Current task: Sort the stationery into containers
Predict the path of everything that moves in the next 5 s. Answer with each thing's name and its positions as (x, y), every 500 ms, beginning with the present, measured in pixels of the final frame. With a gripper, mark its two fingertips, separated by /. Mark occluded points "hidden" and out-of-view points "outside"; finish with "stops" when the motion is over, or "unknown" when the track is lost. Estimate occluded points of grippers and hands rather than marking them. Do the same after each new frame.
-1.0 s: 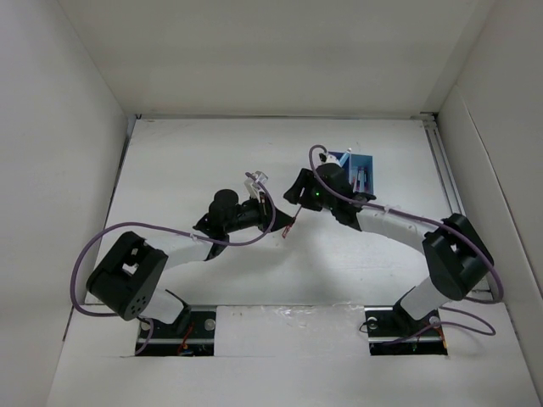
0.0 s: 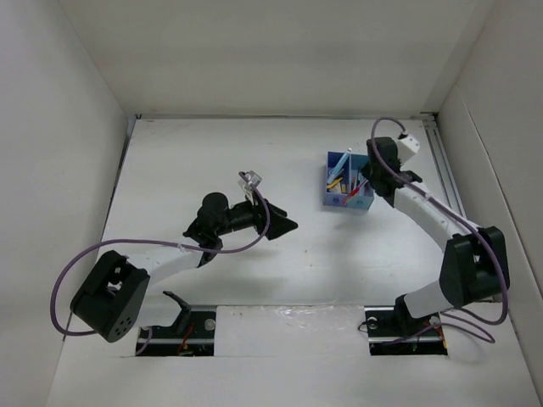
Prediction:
red pen: (357, 189) (370, 178) (359, 181) (358, 183) (353, 184) hidden hidden hidden hidden (353, 183) (353, 183)
left gripper: (298, 226)/(288, 214) (298, 231)/(288, 219) (297, 232)/(288, 220) (297, 232)/(288, 220) (296, 231)/(288, 220) (294, 225)/(290, 219) (286, 215)/(283, 212) (274, 204)/(271, 202) (265, 200)/(261, 197) (258, 198)/(255, 195) (258, 199)/(255, 197)
right gripper: (367, 181)/(361, 174) (379, 174)/(375, 170) (367, 175)/(360, 172) (365, 177)/(356, 173) (360, 182)/(348, 176) (336, 202)/(329, 195) (321, 217)/(316, 208) (314, 226)/(307, 214) (306, 233)/(297, 223) (297, 241)/(288, 232) (294, 239)/(283, 228)

